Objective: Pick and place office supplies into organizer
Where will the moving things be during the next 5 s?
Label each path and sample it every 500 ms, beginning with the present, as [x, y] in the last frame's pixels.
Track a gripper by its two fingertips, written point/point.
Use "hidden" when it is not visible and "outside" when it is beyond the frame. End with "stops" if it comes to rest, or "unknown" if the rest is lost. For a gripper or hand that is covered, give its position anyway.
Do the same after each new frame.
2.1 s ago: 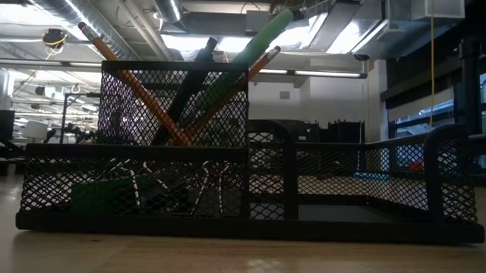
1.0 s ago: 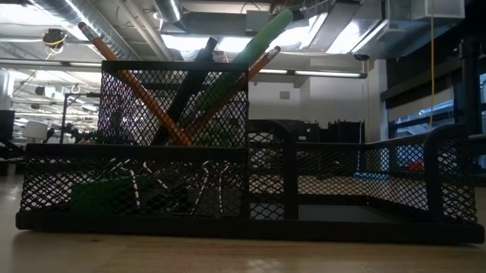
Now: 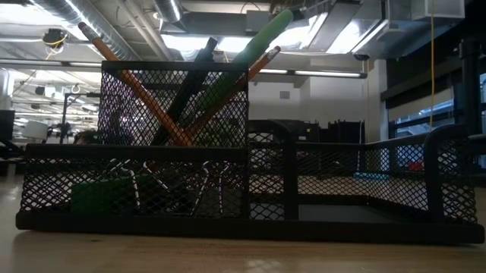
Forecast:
black marker: hidden hidden hidden [202, 12] [200, 38] [180, 77] [170, 97] [165, 100] [160, 102] [155, 104] [154, 105]
black capped pen: [175, 114] [175, 114] [175, 114] [175, 114] [175, 114] [173, 115] [172, 115] [170, 115] [168, 115] stops
left gripper: outside outside outside outside outside [192, 37]/[206, 34] [188, 53]/[205, 50] [183, 51]/[204, 47] [176, 49]/[203, 42] [169, 46]/[202, 37] outside

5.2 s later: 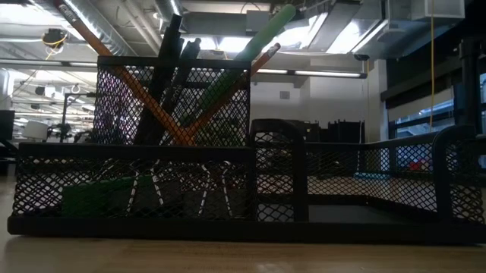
left gripper: outside [182, 59]/[200, 58] [198, 45]/[213, 41] [185, 7]/[191, 4] [185, 16]/[192, 13] [233, 26]/[241, 23] [227, 34]/[236, 32] [205, 42]/[214, 41] [182, 54]/[191, 53] [158, 72]/[166, 69] [149, 77]/[157, 74]
right gripper: outside outside outside outside outside [295, 35]/[299, 36] [286, 52]/[291, 54] [276, 74]/[280, 76] [277, 94]/[281, 96] [295, 111]/[299, 114] [308, 115]/[312, 117]

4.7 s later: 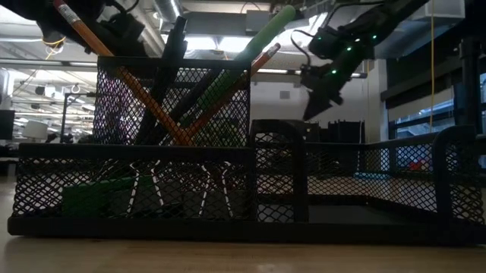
left gripper: [148, 79]/[156, 76] [150, 76]/[158, 73] [153, 74]/[161, 71] [154, 73]/[162, 70] [160, 78]/[167, 75] [160, 71]/[168, 68] [150, 56]/[158, 51] [146, 53]/[154, 47] stops
right gripper: [302, 118]/[306, 121] [312, 113]/[317, 115] [301, 102]/[307, 104] [317, 114]/[323, 119] [312, 110]/[317, 114] [307, 106]/[310, 110] [307, 106]/[311, 111] [316, 136]/[327, 140] [322, 164]/[339, 165] [322, 173]/[340, 175] [324, 175]/[339, 176]

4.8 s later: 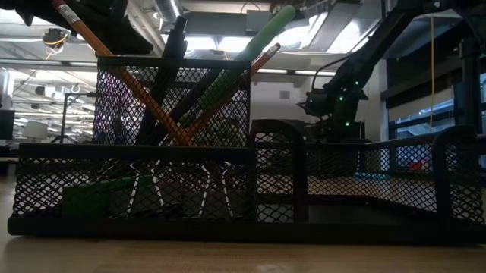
left gripper: [146, 53]/[153, 48] [146, 53]/[153, 48] [146, 53]/[153, 48] [146, 53]/[153, 48] [151, 57]/[159, 51] [162, 73]/[170, 66] [169, 91]/[178, 84] [169, 101]/[179, 93] [163, 122]/[177, 116] [175, 143]/[190, 138] [197, 157]/[213, 153]
right gripper: [323, 174]/[340, 176] [325, 175]/[338, 176] [328, 175]/[335, 176] [329, 175]/[334, 176] [330, 175]/[335, 176] [328, 175]/[333, 176] [322, 175]/[327, 176] [311, 175]/[316, 175] [295, 173]/[300, 174] [280, 169]/[286, 170] [269, 163]/[274, 165]

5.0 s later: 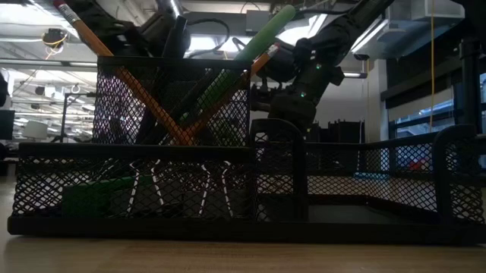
black marker: [155, 106] [155, 106] [155, 106] [155, 106] [155, 106] [155, 106] [156, 106] [154, 106] [137, 105] [148, 105] [150, 105]
black pen: hidden hidden hidden hidden hidden hidden [179, 10] [138, 46] [158, 86] [168, 94] [178, 100]
left gripper: [197, 157]/[213, 153] [214, 161]/[223, 158] [216, 161]/[222, 159] [214, 159]/[219, 158] [172, 105]/[179, 102] [171, 42]/[178, 39] [168, 5]/[176, 4] [126, 29]/[138, 27] [139, 62]/[149, 59] [148, 69]/[159, 65] [155, 72]/[168, 68]
right gripper: [269, 163]/[274, 165] [268, 162]/[273, 163] [268, 162]/[273, 163] [267, 161]/[284, 164] [275, 117]/[282, 118] [278, 125]/[287, 128] [282, 137]/[292, 140] [284, 156]/[295, 158] stops

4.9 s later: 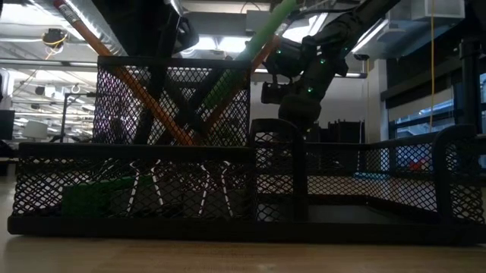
black pen: [178, 99] [179, 107] [180, 115] [181, 121] stops
left gripper: [154, 73]/[165, 68] [160, 70]/[180, 67] [166, 67]/[195, 65] [173, 69]/[207, 68] [181, 86]/[208, 83] [181, 86]/[208, 83] [181, 86]/[208, 83] [181, 86]/[208, 83] [182, 89]/[209, 86] [185, 105]/[211, 101] [190, 126]/[213, 121]
right gripper: [283, 159]/[293, 161] [294, 144]/[305, 146] [306, 129]/[318, 132] [321, 122]/[334, 125] [344, 147]/[363, 149] [349, 170]/[369, 171] [342, 174]/[348, 175] [310, 174]/[316, 174] [277, 168]/[283, 170] [256, 160]/[262, 161] [255, 152]/[261, 153]

